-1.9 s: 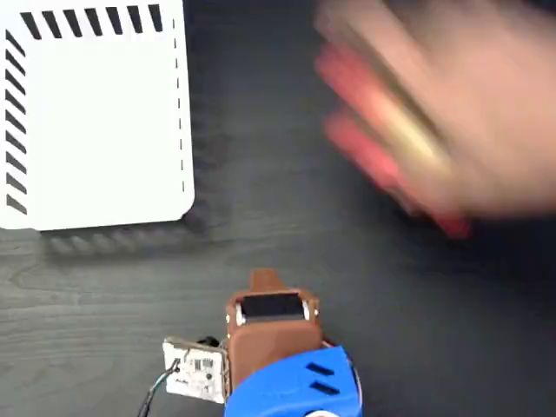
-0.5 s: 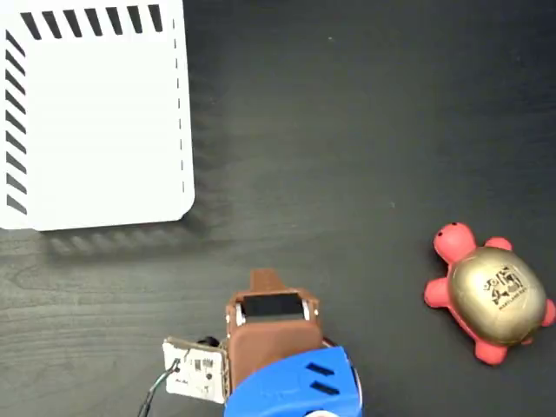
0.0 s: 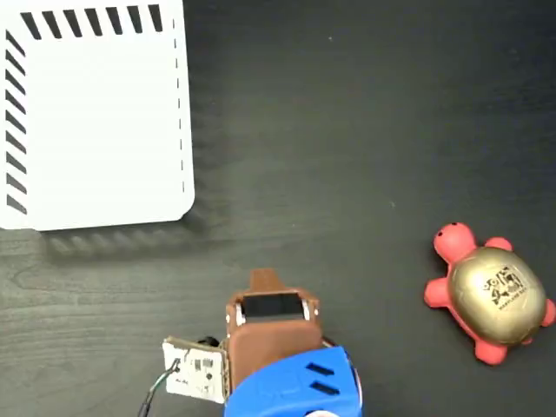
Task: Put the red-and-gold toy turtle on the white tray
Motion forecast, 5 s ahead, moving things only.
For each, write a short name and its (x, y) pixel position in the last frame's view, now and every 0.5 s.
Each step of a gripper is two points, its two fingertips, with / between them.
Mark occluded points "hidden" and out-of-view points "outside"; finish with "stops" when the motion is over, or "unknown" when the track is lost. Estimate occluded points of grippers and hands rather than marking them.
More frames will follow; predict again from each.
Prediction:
brown robot gripper: (263, 276)/(264, 270) (263, 276)/(264, 270) (263, 276)/(264, 270) (262, 276)/(263, 270) (247, 280)/(246, 273) (298, 241)/(300, 233) (381, 249)/(387, 239) (473, 270)/(483, 257) (501, 319)/(540, 290) (479, 326)/(548, 269) (470, 324)/(551, 261)

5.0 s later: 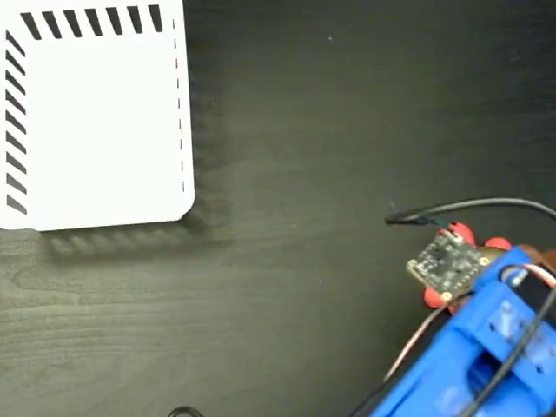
red-and-gold toy turtle: (490, 293) (491, 292) (491, 291) (492, 291) (491, 291) (486, 260) (419, 149) (209, 64) (74, 99) (79, 99) (84, 99)
brown robot gripper: (470, 324)/(551, 261) (469, 322)/(546, 260) (468, 320)/(542, 259) (467, 318)/(538, 259) (469, 317)/(527, 264) (466, 285)/(511, 236) (406, 178)/(437, 117) (213, 95)/(206, 28) (85, 125)/(61, 63) (90, 125)/(66, 63) (94, 126)/(71, 64)

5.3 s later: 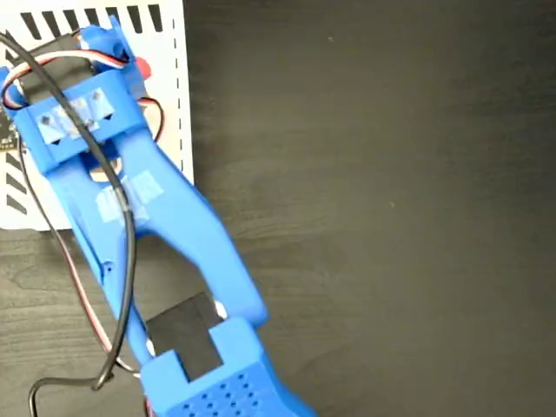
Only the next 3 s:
red-and-gold toy turtle: (87, 99) (110, 89) stops
brown robot gripper: (97, 126)/(75, 64) (96, 124)/(75, 28) (123, 137)/(105, 84) (191, 183)/(186, 171) (209, 221)/(205, 211) (227, 259)/(224, 251) (237, 281)/(235, 275)

